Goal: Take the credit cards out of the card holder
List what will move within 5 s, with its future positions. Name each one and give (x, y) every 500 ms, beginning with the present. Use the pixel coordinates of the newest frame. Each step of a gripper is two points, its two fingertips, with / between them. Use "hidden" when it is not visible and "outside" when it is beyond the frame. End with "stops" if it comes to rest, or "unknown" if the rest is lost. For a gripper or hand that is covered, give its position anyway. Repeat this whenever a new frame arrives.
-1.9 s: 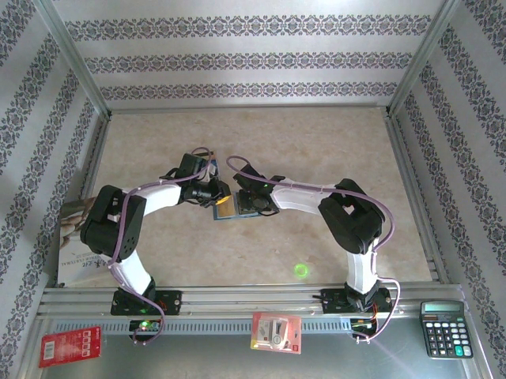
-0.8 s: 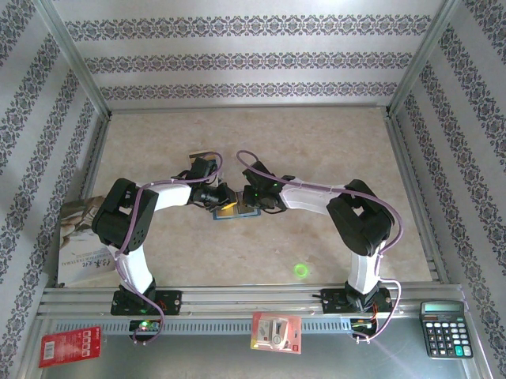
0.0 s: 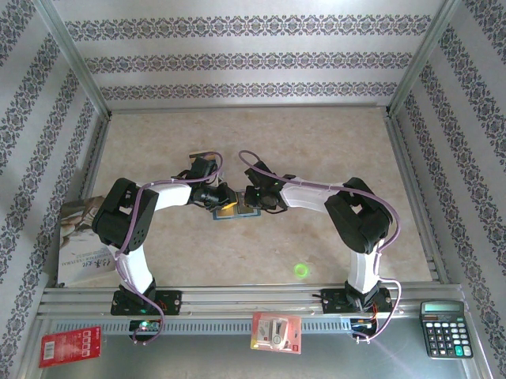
dark gray credit card: (246, 203) (244, 203) (244, 203) (241, 203) (239, 203) (238, 203) (230, 199) (214, 186) (205, 169) (200, 155) (200, 158)
robot's left gripper: (234, 203)/(236, 202) (235, 203)/(237, 202) (236, 202)/(237, 202) (230, 202)/(230, 202) (230, 203)/(230, 203) (229, 204)/(233, 201) (230, 201)/(230, 201) (208, 185)/(208, 185) (204, 169)/(204, 169) (196, 156)/(196, 156) (195, 158)/(195, 158)
robot's right gripper: (250, 201)/(254, 202) (250, 202)/(254, 203) (250, 202)/(253, 203) (250, 201)/(253, 202) (245, 198)/(250, 199) (243, 202)/(247, 203) (244, 201)/(247, 202) (240, 188)/(247, 191) (243, 182)/(255, 187) (269, 174)/(289, 181) (283, 176)/(304, 184)

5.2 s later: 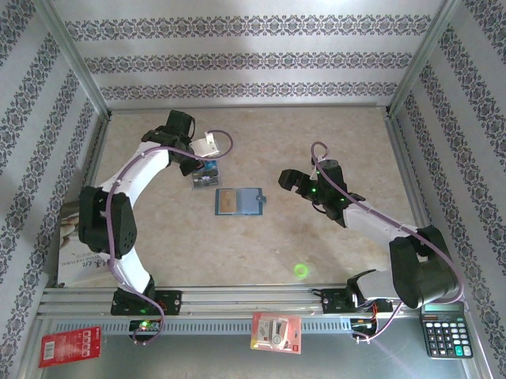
dark gray credit card: (202, 163) (205, 170) (206, 174) stops
robot's left gripper: (199, 163)/(199, 163) (203, 171)/(203, 171) (202, 174)/(202, 174) (203, 165)/(204, 169) (201, 148)/(208, 158) (173, 161)/(194, 166) (151, 172)/(178, 165) (158, 171)/(183, 163) (163, 175)/(186, 166) (176, 195)/(196, 181) (202, 203)/(214, 193)
robot's right gripper: (282, 177)/(302, 185) (277, 180)/(297, 188) (274, 180)/(294, 187) (272, 180)/(292, 188) (263, 185)/(285, 190) (239, 191)/(263, 189) (227, 202)/(246, 202) (229, 199)/(249, 199) (230, 201)/(249, 198) (232, 202)/(247, 198) (236, 200)/(249, 198)

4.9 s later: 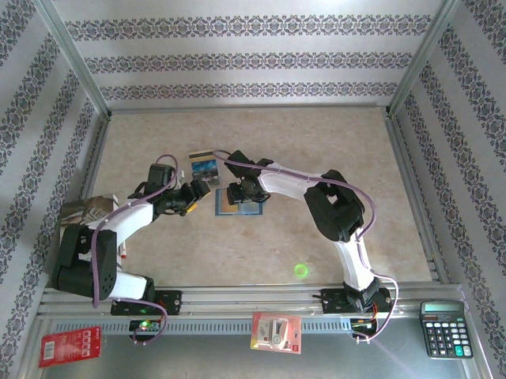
gold credit card: (229, 201) (229, 201) (229, 200) (229, 200) (229, 200) (227, 200) (226, 201) (240, 200) stops
robot's left gripper: (197, 203)/(210, 191) (214, 204)/(221, 199) (217, 200)/(223, 196) (220, 201)/(224, 199) (223, 203)/(226, 201) (226, 199)/(226, 199) (221, 201)/(224, 200) (237, 196)/(247, 192) (220, 194)/(233, 188) (219, 198)/(227, 192) (226, 201)/(231, 198)
robot's right gripper: (235, 200)/(249, 198) (239, 199)/(249, 198) (241, 199)/(250, 198) (241, 199)/(250, 198) (241, 199)/(250, 198) (239, 200)/(249, 198) (241, 189)/(253, 189) (258, 178)/(270, 180) (259, 179)/(270, 181) (238, 195)/(247, 196) (241, 202)/(249, 202)

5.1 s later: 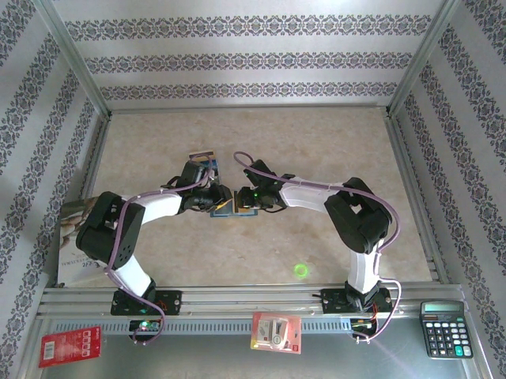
gold credit card: (242, 201) (240, 201) (239, 201) (231, 198) (225, 192) (228, 177) (234, 171) (232, 169) (232, 163) (222, 157) (212, 150)
robot's left gripper: (227, 201)/(232, 198) (227, 202)/(230, 200) (231, 202)/(234, 200) (233, 200)/(233, 200) (218, 191)/(218, 191) (224, 175)/(224, 175) (228, 170)/(228, 170) (225, 169)/(228, 166) (225, 162)/(226, 161) (222, 161)/(222, 161) (205, 142)/(205, 142)
robot's right gripper: (241, 203)/(249, 203) (240, 204)/(247, 204) (241, 203)/(247, 204) (241, 203)/(248, 203) (243, 199)/(249, 200) (235, 168)/(242, 172) (237, 168)/(237, 170) (235, 166)/(235, 166) (235, 161)/(235, 161) (242, 164)/(245, 171) (261, 167)/(271, 177)

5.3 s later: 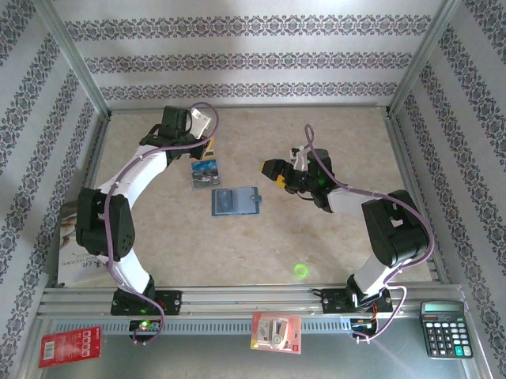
gold credit card: (206, 146) (204, 147) (203, 150) (202, 151) (202, 153) stops
robot's left gripper: (206, 142)/(206, 142) (205, 146)/(205, 146) (205, 146)/(205, 146) (205, 150)/(205, 150) (205, 151)/(205, 151) (203, 148)/(203, 153) (203, 133)/(207, 143) (177, 140)/(202, 148) (161, 160)/(188, 157) (143, 174)/(171, 169) (159, 179)/(185, 174)
robot's right gripper: (261, 168)/(273, 178) (261, 168)/(273, 178) (262, 167)/(274, 177) (261, 167)/(273, 177) (260, 168)/(272, 178) (260, 168)/(272, 179) (252, 180)/(268, 188) (226, 196)/(245, 196) (222, 203)/(239, 199) (230, 206)/(248, 200) (233, 205)/(249, 200)

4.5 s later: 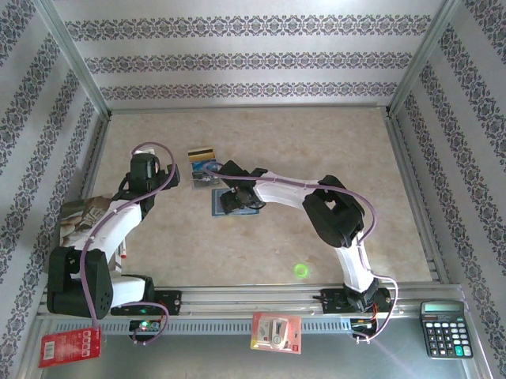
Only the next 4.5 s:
robot's left gripper: (143, 175)/(171, 169) (159, 179)/(185, 174) (197, 197)/(212, 191) (217, 200)/(223, 197) (219, 201)/(223, 199) (219, 202)/(222, 200) (219, 202)/(223, 200) (217, 202)/(221, 200) (221, 204)/(224, 202) (223, 202)/(223, 202)
robot's right gripper: (230, 206)/(248, 200) (233, 205)/(249, 200) (235, 204)/(249, 200) (236, 204)/(249, 200) (236, 204)/(249, 200) (237, 202)/(249, 200) stops

